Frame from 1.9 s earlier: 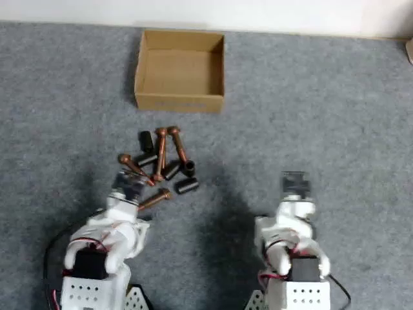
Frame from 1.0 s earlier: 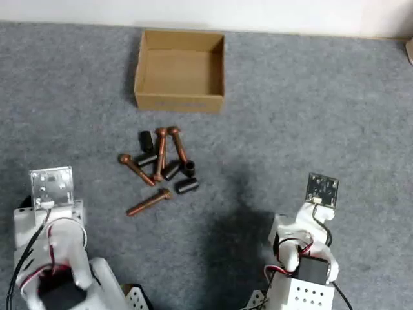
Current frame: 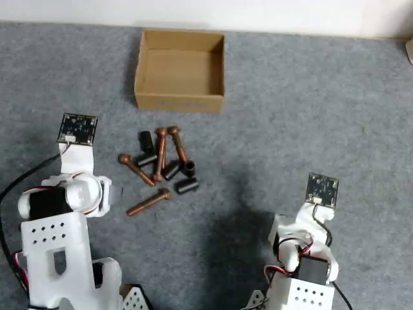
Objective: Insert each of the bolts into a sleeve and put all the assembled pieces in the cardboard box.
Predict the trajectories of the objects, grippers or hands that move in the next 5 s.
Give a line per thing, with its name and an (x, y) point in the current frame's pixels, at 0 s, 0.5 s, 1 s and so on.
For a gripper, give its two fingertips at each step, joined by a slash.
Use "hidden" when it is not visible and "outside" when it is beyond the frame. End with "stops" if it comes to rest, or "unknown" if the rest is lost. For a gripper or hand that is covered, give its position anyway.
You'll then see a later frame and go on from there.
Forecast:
left gripper: (88, 191)/(122, 192) (88, 191)/(123, 192) (89, 191)/(123, 193) (89, 191)/(123, 193) (90, 190)/(123, 192) (93, 196)/(126, 197) (95, 199)/(128, 201) (96, 200)/(128, 202) (75, 199)/(104, 194) (65, 197)/(96, 185) (68, 196)/(98, 185)
right gripper: (287, 226)/(294, 228) (287, 226)/(294, 228) (287, 226)/(294, 228) (287, 226)/(294, 228) (287, 226)/(294, 228) (287, 226)/(294, 228) (279, 220)/(286, 222) (274, 216)/(281, 218) (289, 207)/(296, 209) (282, 177)/(287, 176) (245, 182)/(253, 177)

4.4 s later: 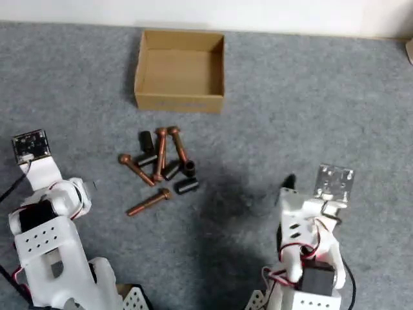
left gripper: (65, 197)/(96, 185) (67, 196)/(98, 185) (70, 196)/(100, 185) (72, 195)/(102, 185) (72, 195)/(102, 185) (72, 195)/(102, 185) (72, 195)/(102, 185) (73, 195)/(102, 185) (73, 196)/(103, 185) (73, 196)/(103, 185) (87, 185)/(118, 181)
right gripper: (290, 176)/(294, 176) (253, 181)/(260, 177) (216, 186)/(226, 179) (179, 191)/(192, 180) (169, 186)/(187, 171) (166, 170)/(187, 161) (193, 176)/(211, 169) (219, 183)/(234, 177) (245, 189)/(258, 185) (254, 199)/(267, 195) (260, 194)/(273, 192)

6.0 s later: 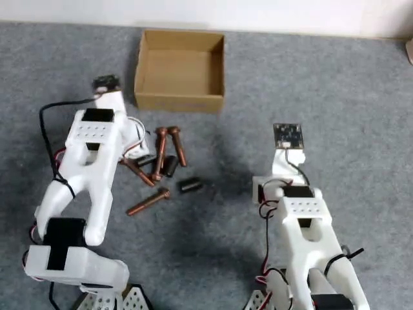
left gripper: (120, 147)/(147, 143) (120, 177)/(141, 158) (119, 174)/(142, 157) (123, 177)/(144, 159) (126, 181)/(146, 162) (126, 176)/(145, 157) (124, 164)/(141, 147) (124, 164)/(142, 146) (125, 173)/(143, 154) (128, 177)/(144, 160) (131, 175)/(141, 162)

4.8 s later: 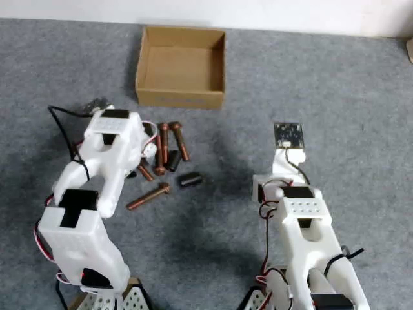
black sleeve: hidden hidden hidden hidden hidden hidden hidden (255, 163) (237, 160) (226, 158) (228, 159)
copper bolt: (137, 164) (129, 170) (129, 170) (129, 170) (129, 170) (129, 170) (129, 170) (135, 157) (160, 124) (185, 101) (188, 116)
left gripper: (133, 174)/(146, 160) (127, 176)/(135, 167) (127, 176)/(135, 167) (127, 176)/(135, 167) (127, 176)/(135, 167) (127, 176)/(135, 167) (127, 176)/(135, 167) (132, 161)/(141, 156) (155, 126)/(165, 126) (180, 104)/(192, 108) (185, 119)/(197, 121)
right gripper: (270, 191)/(283, 191) (270, 191)/(283, 192) (259, 191)/(272, 191) (254, 196)/(267, 195) (256, 198)/(269, 197) (261, 194)/(274, 193) (261, 182)/(274, 180) (250, 170)/(263, 167) (231, 166)/(245, 161) (220, 164)/(234, 159) (221, 165)/(235, 160)

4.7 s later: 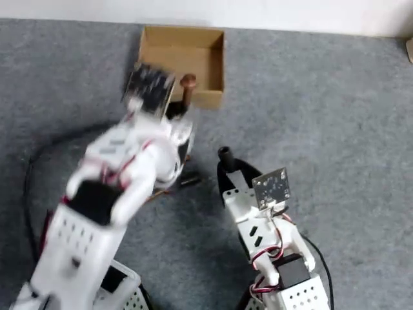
black sleeve: (227, 160) (228, 159) (228, 159) (222, 164) (221, 165) (221, 165) (221, 166) (220, 166) (220, 167) (221, 163) (225, 165)
copper bolt: (186, 100) (189, 127) (197, 138) (194, 136) (200, 135) (209, 135) (206, 133) (207, 140) (209, 148) (214, 151) (211, 177)
left gripper: (181, 103)/(194, 108) (187, 130)/(199, 129) (195, 140)/(208, 138) (191, 139)/(203, 136) (197, 137)/(208, 135) (206, 137)/(217, 136) (203, 136)/(214, 134) (203, 142)/(214, 140) (206, 151)/(216, 148) (208, 164)/(241, 165) (184, 152)/(217, 146)
right gripper: (221, 165)/(235, 160) (221, 165)/(235, 160) (221, 165)/(236, 160) (216, 170)/(230, 165) (215, 171)/(228, 166) (215, 171)/(228, 166) (214, 172)/(228, 166) (214, 172)/(228, 166) (214, 172)/(228, 167) (217, 170)/(230, 165) (217, 163)/(232, 164)

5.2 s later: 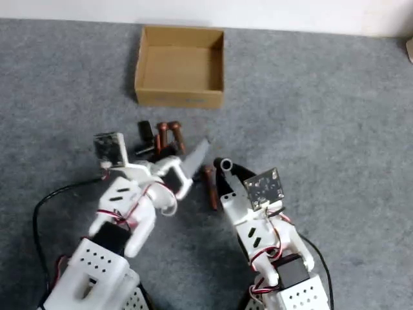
black sleeve: (226, 166) (221, 169) (223, 183) (223, 183) (223, 183) hidden hidden hidden hidden hidden hidden
left gripper: (174, 147)/(207, 139) (161, 140)/(192, 129) (159, 139)/(188, 127) stops
right gripper: (217, 161)/(232, 164) (237, 174)/(248, 171) (259, 198)/(272, 194) (238, 190)/(258, 185) (217, 183)/(245, 179) (214, 187)/(238, 182) (214, 187)/(236, 183) (214, 185)/(234, 181) (217, 184)/(232, 182) (220, 183)/(233, 181) (248, 176)/(261, 174)

